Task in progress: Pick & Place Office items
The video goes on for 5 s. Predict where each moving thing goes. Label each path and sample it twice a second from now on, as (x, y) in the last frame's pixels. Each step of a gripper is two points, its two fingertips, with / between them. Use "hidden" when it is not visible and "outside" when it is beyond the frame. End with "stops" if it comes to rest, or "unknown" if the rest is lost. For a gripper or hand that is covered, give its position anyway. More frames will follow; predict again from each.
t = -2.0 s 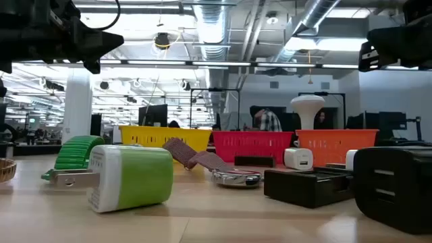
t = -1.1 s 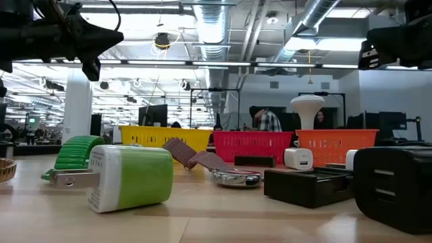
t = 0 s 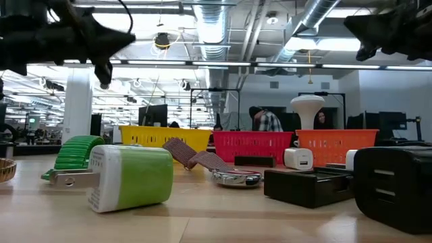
gold metal watch: (3, 170) (3, 170) (3, 170) (3, 170) (4, 170) (6, 170) (32, 143) (136, 53) (156, 110) (156, 127) hidden
robot's left gripper: (135, 36)/(135, 35) outside (130, 4)/(130, 4) (66, 77)/(63, 71) (25, 158)/outside (9, 180)/outside (31, 143)/(28, 142) (152, 61)/(152, 60) (164, 110)/(164, 110) (160, 129)/(160, 130) (158, 132)/(159, 133)
robot's right gripper: (343, 23)/(342, 24) (318, 35)/(318, 35) (287, 44)/(286, 44) (273, 50)/(273, 50) stops

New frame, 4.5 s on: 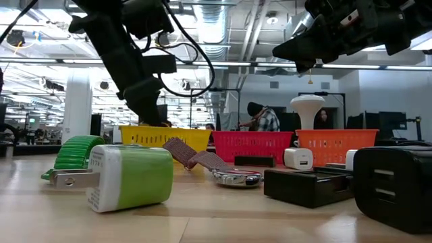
green and white USB charger: (123, 178) (123, 178) (123, 178) (123, 178) (123, 178) (123, 178) (123, 178) (123, 178) (123, 178) (114, 174) (118, 165)
robot's left gripper: (160, 129)/(160, 130) (158, 132)/(159, 133) (158, 131)/(160, 133) (165, 130)/(168, 127) (178, 115)/(180, 110) (197, 14)/outside outside (150, 94)/(147, 73) (150, 145)/(146, 112) (142, 183)/(130, 172) (119, 200)/(90, 208)
robot's right gripper: (273, 52)/(273, 52) (273, 52)/(273, 52) (274, 51)/(273, 52) (276, 49)/(273, 53) (286, 39)/(282, 44) (297, 30)/(291, 35) (299, 43)/(293, 48) (301, 54)/(295, 58) stops

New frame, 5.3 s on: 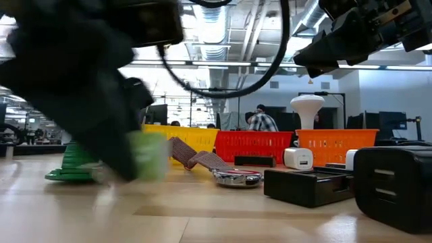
green and white USB charger: (131, 157) (230, 78) (244, 115) hidden hidden hidden hidden hidden hidden hidden hidden
robot's left gripper: (155, 175)/(145, 175) (234, 86)/(240, 85) (245, 117)/(249, 117) (239, 135)/(243, 137) (241, 122)/(245, 123) (219, 67)/(220, 63) (184, 57)/(184, 48) (181, 51)/(180, 41) stops
robot's right gripper: (302, 56)/(296, 60) (298, 55)/(292, 59) (297, 60)/(291, 64) (303, 68)/(298, 73) (311, 62)/(306, 68) (314, 89)/(308, 95) (278, 79)/(271, 86) (258, 89)/(246, 96) (287, 107)/(272, 112) (324, 111)/(271, 122) (341, 132)/(286, 140)

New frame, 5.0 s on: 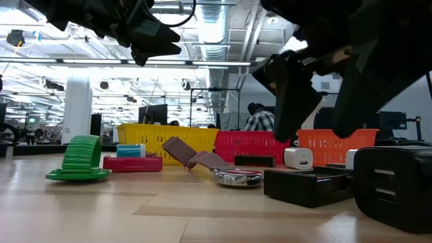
flat black battery charger: (311, 187) (308, 186) (307, 166) (307, 142) (306, 117) (326, 106) hidden hidden hidden hidden hidden
silver watch with pink strap: (213, 163) (213, 163) (210, 163) (206, 162) (202, 161) stops
robot's left gripper: (181, 50)/(180, 40) (181, 51)/(180, 40) (181, 51)/(179, 41) (181, 51)/(179, 41) (181, 50)/(180, 40) (181, 50)/(180, 40) (181, 50)/(180, 40) (181, 49)/(180, 39) (182, 49)/(180, 39) (176, 41)/(170, 28) (152, 29)/(131, 8)
robot's right gripper: (341, 132)/(286, 140) (357, 214)/(296, 198) (320, 198)/(291, 193) (288, 161)/(271, 160) (316, 115)/(301, 115) (341, 98)/(333, 98) (341, 148)/(333, 145) (343, 151)/(330, 147) (321, 103)/(311, 103) (337, 45)/(322, 55) (349, 55)/(331, 65)

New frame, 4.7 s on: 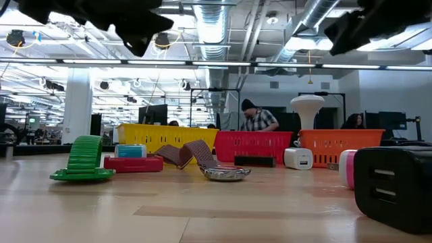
green watch: (83, 159) (83, 159) (83, 159) (83, 159) (119, 155) (131, 110) (164, 102) (172, 111) hidden hidden hidden
red USB stick: (133, 164) (133, 164) (133, 164) (133, 164) (145, 164) stops
robot's left gripper: (173, 24)/(162, 6) (130, 40)/(97, 25) (106, 128)/(71, 138) (113, 136)/(86, 149) (126, 140)/(117, 145) (150, 99)/(149, 100) (181, 79)/(181, 80) (183, 96)/(183, 97) (183, 98)/(183, 100) (175, 76)/(172, 67) (151, 119)/(150, 119)
robot's right gripper: (353, 43)/(333, 54) (342, 56)/(325, 65) (341, 51)/(324, 61) stops

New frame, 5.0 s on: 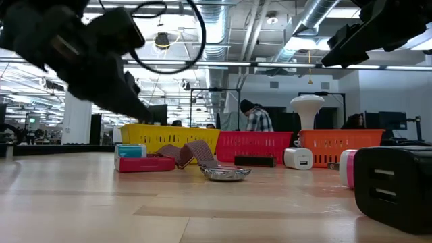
blue and white USB charger: (131, 155) (131, 155) (131, 155) (131, 155) (131, 155) (131, 155) (144, 146) (200, 106) (246, 82) (248, 116) hidden
robot's left gripper: (151, 119)/(150, 119) (159, 133)/(159, 133) (157, 107)/(157, 107) (129, 128)/(127, 122) (123, 154)/(125, 150) (129, 165)/(132, 163) (140, 156)/(142, 154) (220, 82)/(223, 75) (245, 95)/(249, 92) (242, 122)/(247, 123) (240, 123)/(246, 124)
robot's right gripper: (342, 52)/(325, 63) (342, 52)/(325, 63) (342, 52)/(325, 63) (341, 51)/(324, 62) (341, 50)/(325, 62) (341, 50)/(325, 62) (341, 50)/(325, 62) (342, 51)/(324, 62) (342, 52)/(325, 62) (329, 57)/(316, 68) (301, 80)/(296, 87)

